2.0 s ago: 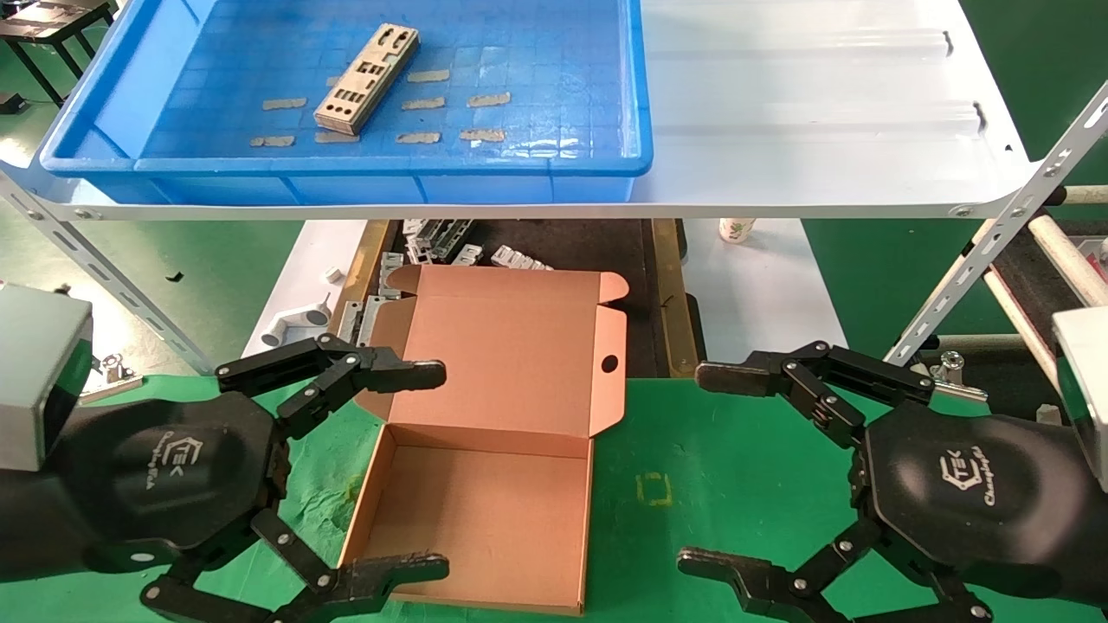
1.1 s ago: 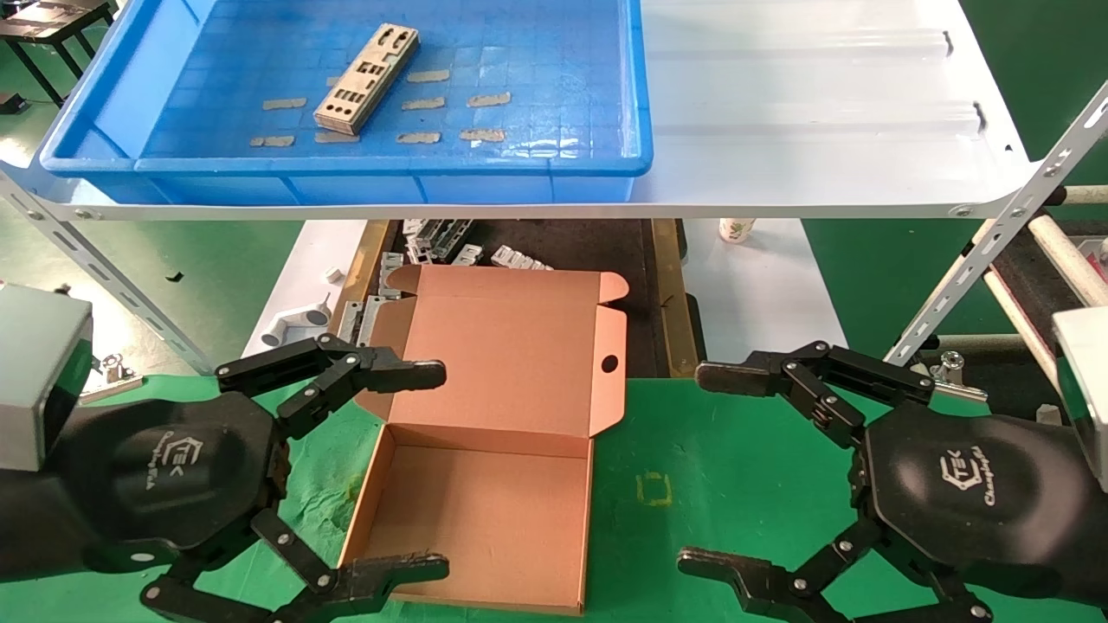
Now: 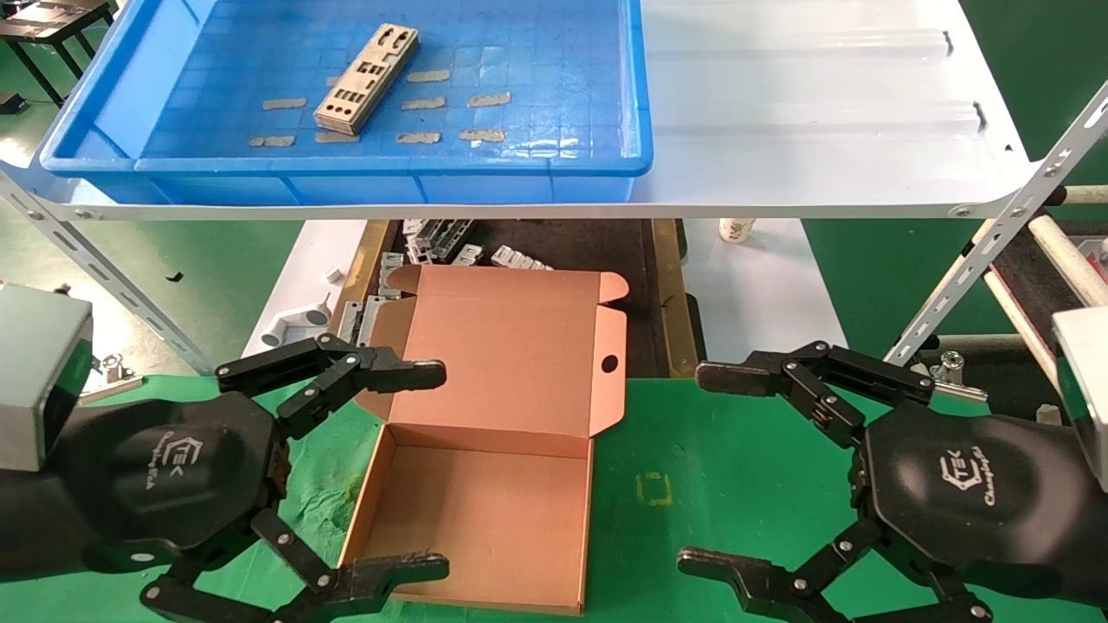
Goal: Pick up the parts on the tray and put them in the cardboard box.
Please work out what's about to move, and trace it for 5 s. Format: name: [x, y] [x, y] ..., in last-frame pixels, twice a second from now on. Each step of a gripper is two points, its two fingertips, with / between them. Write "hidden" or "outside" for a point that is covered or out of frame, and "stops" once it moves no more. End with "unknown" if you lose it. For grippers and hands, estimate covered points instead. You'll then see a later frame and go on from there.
metal I/O shield plate: [367, 78] [367, 78] [367, 78] [367, 78] [367, 78] [367, 78] [367, 78] [380, 72] [413, 56] [446, 41] [465, 243]
left gripper: [443, 374]/[447, 566] [447, 369]/[452, 562] [410, 239]/[442, 372] [373, 110]/[432, 182] [347, 40]/[421, 71] [334, 57]/[410, 81] [339, 57]/[404, 78] [360, 53]/[408, 75] [386, 35]/[422, 69] [412, 16]/[437, 63] [455, 210]/[458, 277]
right gripper: [698, 376]/[680, 561] [698, 376]/[680, 561] [684, 397]/[670, 528] [670, 418]/[660, 495] [661, 435]/[655, 471] [660, 447]/[658, 460] stops

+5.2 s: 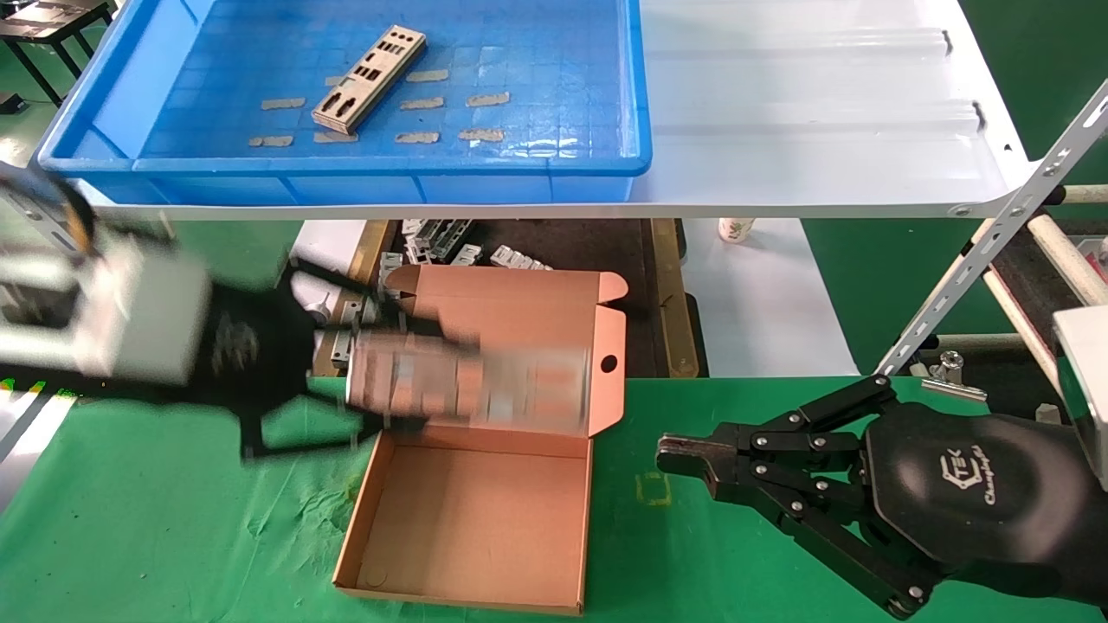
metal I/O shield plate: [469, 382] [481, 505] [486, 503] stops
left gripper: [476, 344]/[467, 421] [488, 478]/[483, 530] [491, 464]/[488, 522] [495, 451]/[492, 514] [495, 411]/[499, 499] [493, 371]/[505, 485] [483, 356]/[500, 481] [464, 353]/[478, 502] [443, 381]/[443, 585] [443, 378]/[444, 577] [443, 375]/[446, 570]
right gripper: [660, 447]/[658, 460] [660, 447]/[658, 460] [660, 447]/[658, 460] [660, 447]/[658, 460] [660, 445]/[657, 462] [661, 437]/[656, 470] [668, 408]/[654, 504] [689, 382]/[670, 545] [698, 376]/[680, 561] stops

